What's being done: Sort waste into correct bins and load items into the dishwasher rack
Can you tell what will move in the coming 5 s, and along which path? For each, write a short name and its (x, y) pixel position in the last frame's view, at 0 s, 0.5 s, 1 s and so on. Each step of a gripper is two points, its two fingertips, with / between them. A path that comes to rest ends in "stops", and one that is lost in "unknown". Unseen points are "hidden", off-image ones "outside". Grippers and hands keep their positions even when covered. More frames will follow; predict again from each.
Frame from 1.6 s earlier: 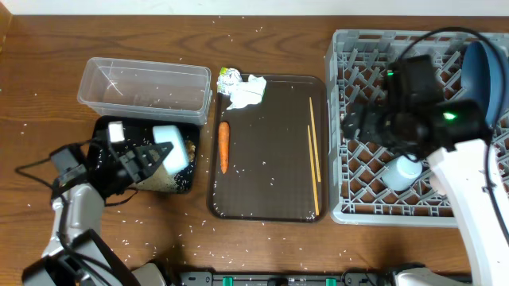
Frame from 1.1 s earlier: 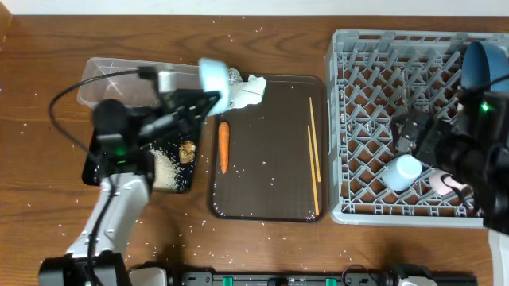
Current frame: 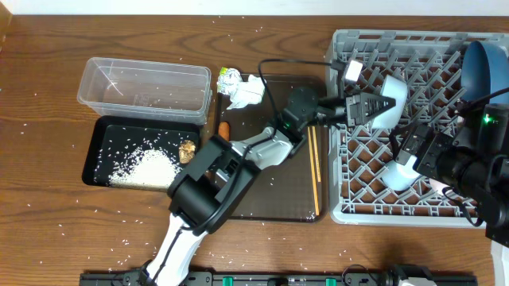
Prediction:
light blue bowl: (389, 102) (379, 108) (370, 115) (366, 118) (366, 118) (366, 118) (365, 115) (399, 101) (435, 86) (449, 79) (443, 82)
robot's left gripper: (395, 98)/(395, 98) (377, 88)/(383, 85) (377, 83)/(378, 82) (353, 73)/(356, 73) (252, 67)/(261, 64) (137, 151)/(173, 140) (117, 161)/(164, 148) stops
robot's right gripper: (393, 135)/(437, 154) (393, 136)/(437, 155) (393, 138)/(436, 157) (397, 138)/(442, 157) (412, 127)/(446, 143) (377, 114)/(402, 125) (381, 125)/(381, 125) (423, 110)/(423, 110) (483, 74)/(483, 74) (455, 74)/(455, 74) (458, 69)/(458, 69)

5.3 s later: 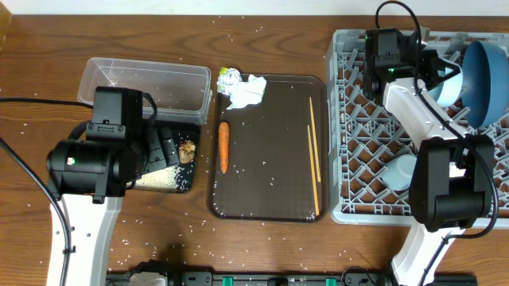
light blue bowl: (445, 83) (452, 80) (446, 86) (428, 96) (418, 100) stops
robot's right gripper: (459, 70)/(459, 70) (466, 65)/(466, 65) (459, 74)/(459, 74) (405, 76)/(424, 51) (348, 71)/(367, 48) (276, 116)/(310, 98) (257, 136)/(293, 132) (265, 156)/(299, 153) (280, 166)/(306, 165) (283, 165)/(311, 164) (287, 165)/(308, 165)

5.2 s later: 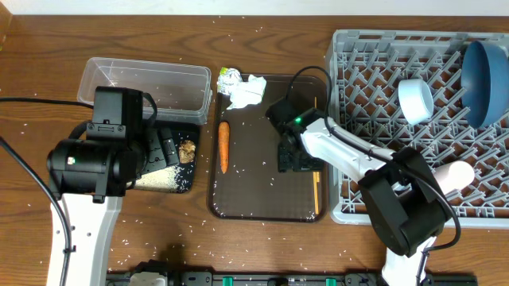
wooden chopstick: (314, 169) (314, 169) (311, 169) (321, 159) (332, 149) (342, 139) hidden hidden (347, 140) stops
wooden chopstick: (317, 139) (317, 139) (317, 139) (317, 139) (317, 139) (317, 139) (317, 139) (316, 139) (312, 140) (324, 138) (335, 136)
robot's right gripper: (286, 168)/(309, 168) (284, 164)/(310, 163) (288, 168)/(310, 168) (295, 167)/(295, 167) (337, 116)/(337, 116) (343, 116)/(361, 117) (286, 137)/(309, 135) (299, 140)/(320, 141) (306, 141)/(306, 141) (314, 114)/(314, 114) (357, 113)/(357, 113)

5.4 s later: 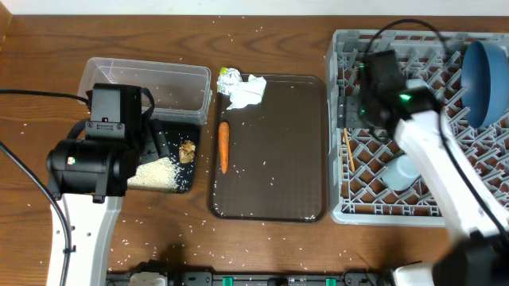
crumpled white napkin: (247, 92) (247, 92) (247, 92) hidden hidden hidden hidden (177, 97) (177, 97) (176, 98) hidden
robot's left gripper: (100, 151)/(148, 138) (140, 122)/(183, 109) (212, 90)/(250, 93) (235, 91)/(259, 94) (247, 96)/(248, 96) (220, 70)/(221, 70) (164, 89)/(193, 87) (228, 71)/(256, 78) (239, 88)/(258, 95) (249, 101)/(250, 102) (212, 73)/(213, 74)
robot's right gripper: (341, 113)/(374, 114) (383, 104)/(435, 110) (392, 109)/(445, 115) (389, 128)/(442, 134) (389, 138)/(441, 144) stops

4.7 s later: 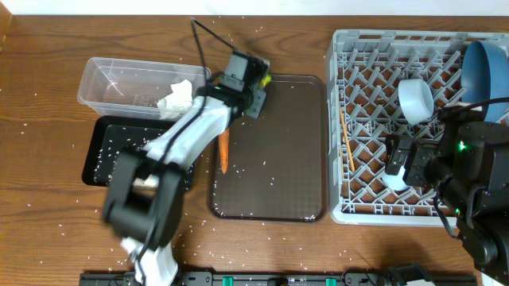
yellow foil wrapper: (246, 80) hidden hidden (186, 91) stops
orange carrot: (224, 147) (224, 147) (224, 147) (224, 147) (223, 148) (223, 150) (205, 152) (172, 161) (158, 162) stops
robot's left gripper: (250, 90)/(251, 90) (191, 86)/(192, 86) (195, 87)/(220, 97) (220, 138)/(238, 144) (219, 142)/(232, 144) (224, 144)/(230, 145) (200, 142)/(208, 143) (150, 158)/(157, 150) (147, 159)/(160, 138) (139, 178)/(183, 170) (128, 194)/(175, 190)

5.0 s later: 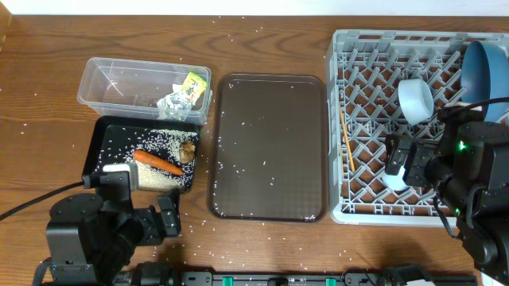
robot's left gripper: (128, 194)/(175, 190) (137, 160)/(183, 164) (156, 171)/(196, 175) stops
robot's right gripper: (389, 138)/(441, 144) (389, 138)/(441, 144) (389, 138)/(441, 144) (389, 138)/(441, 144) (389, 138)/(441, 144) (406, 114)/(464, 118) (387, 159)/(436, 162) (385, 160)/(430, 164) stops

